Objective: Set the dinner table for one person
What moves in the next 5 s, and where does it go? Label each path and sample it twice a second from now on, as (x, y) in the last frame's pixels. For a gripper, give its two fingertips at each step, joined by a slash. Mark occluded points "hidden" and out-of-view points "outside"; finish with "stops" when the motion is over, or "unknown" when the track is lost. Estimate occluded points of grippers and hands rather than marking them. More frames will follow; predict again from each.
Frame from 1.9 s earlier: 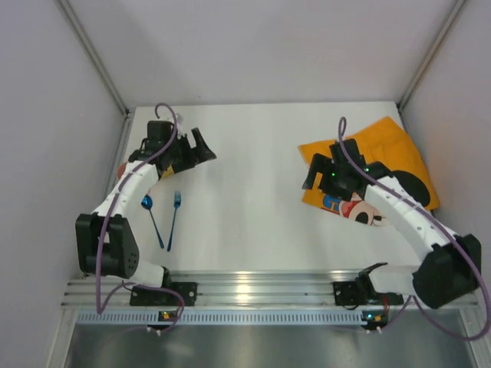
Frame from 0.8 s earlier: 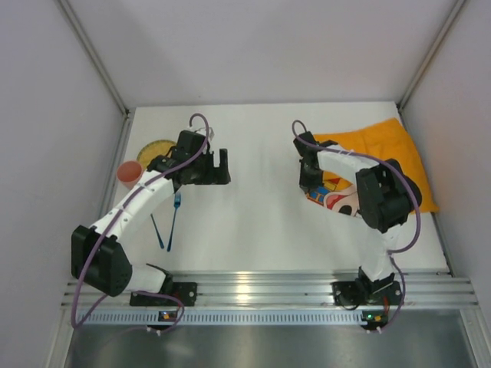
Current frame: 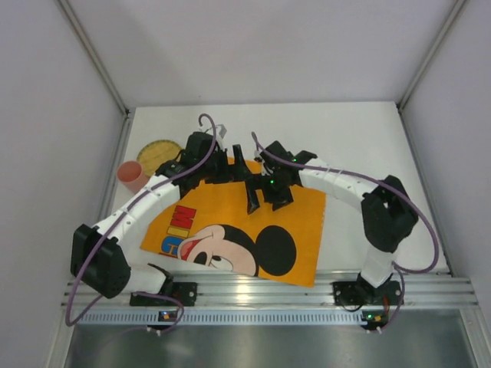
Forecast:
orange Mickey Mouse placemat: (239, 220) (238, 213) (261, 197) (270, 194) (269, 199) stops
pink cup: (134, 176) (134, 176) (134, 176) (134, 177) (136, 178) (137, 179) (139, 170) (146, 130) (228, 143) (311, 155) (321, 161)
robot's left gripper: (224, 177)/(248, 174) (193, 189)/(219, 185) (173, 191)/(200, 187) (129, 176)/(154, 164) (114, 184)/(138, 170) (107, 192)/(128, 175) (125, 180)/(126, 179) (127, 133)/(129, 133) (249, 105)/(251, 105) (306, 150)/(307, 151) (310, 158)/(320, 161)
robot's right gripper: (250, 211)/(274, 208) (280, 206)/(304, 209) (306, 167)/(328, 175) (309, 166)/(331, 175) (311, 180)/(334, 189) (319, 182)/(344, 191) (321, 203)/(347, 211) (305, 203)/(330, 208) (330, 174)/(358, 184) (352, 198)/(383, 210) (354, 204)/(385, 216)

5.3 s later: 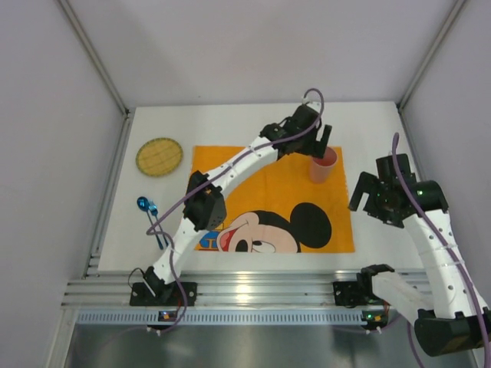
round woven yellow plate: (160, 156) (160, 156) (160, 156) (160, 156) (164, 152) (176, 142) (207, 154) (257, 200) (263, 209) stops
robot's left gripper: (298, 144)/(322, 150) (141, 149)/(159, 133) (140, 168)/(151, 151) (141, 174)/(152, 157) (148, 165)/(152, 154) (155, 154)/(155, 153) (202, 143)/(202, 143) (244, 196)/(244, 196) (229, 197)/(240, 192) (150, 202)/(169, 188) (146, 217)/(162, 207)
robot's right gripper: (354, 208)/(384, 220) (347, 205)/(377, 215) (338, 200)/(367, 209) (338, 199)/(367, 208) (339, 201)/(367, 209) (337, 201)/(366, 209) (338, 197)/(366, 207) (343, 213)/(372, 223) (342, 218)/(371, 228) (338, 227)/(365, 237) (336, 225)/(363, 236)

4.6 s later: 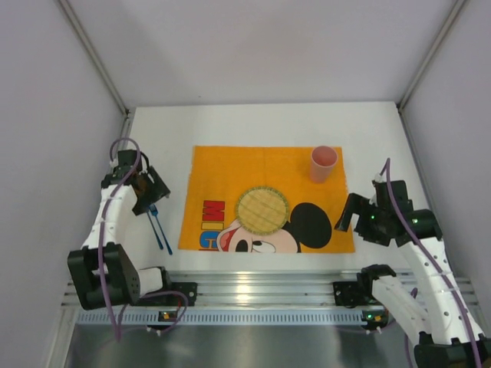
blue fork: (161, 228) (161, 228) (166, 226) (180, 216) (206, 198) (215, 193) stops
blue spoon: (151, 222) (151, 222) (151, 222) (151, 222) (151, 222) (151, 222) (151, 222) (151, 221) (159, 210) (233, 159) (305, 206)
robot's left gripper: (148, 210)/(166, 197) (149, 219)/(162, 212) (160, 218)/(162, 216) (159, 206)/(159, 206) (206, 170)/(206, 170) (203, 180)/(218, 179) (137, 210)/(153, 202) (144, 216)/(149, 213) (150, 211)/(150, 211) (224, 144)/(224, 144) (308, 194)/(308, 194)
robot's right gripper: (337, 227)/(364, 237) (335, 226)/(362, 236) (334, 223)/(361, 234) (334, 222)/(361, 233) (335, 222)/(362, 233) (338, 221)/(365, 232) (336, 220)/(364, 230) (336, 220)/(364, 230) (335, 218)/(363, 227) (339, 198)/(367, 209) (348, 214)/(376, 226)

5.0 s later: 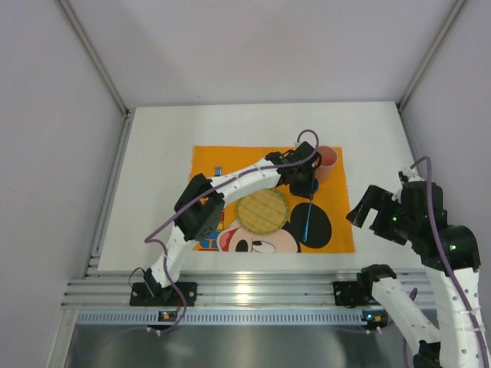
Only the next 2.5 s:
robot's left gripper: (311, 196)/(311, 196) (302, 193)/(308, 193) (282, 173)/(304, 174) (186, 176)/(216, 174) (149, 189)/(181, 188) (153, 195)/(184, 196)
robot's right gripper: (349, 215)/(377, 227) (351, 216)/(379, 228) (344, 220)/(372, 230) (342, 216)/(367, 221) (361, 215)/(383, 228) (354, 215)/(378, 228)

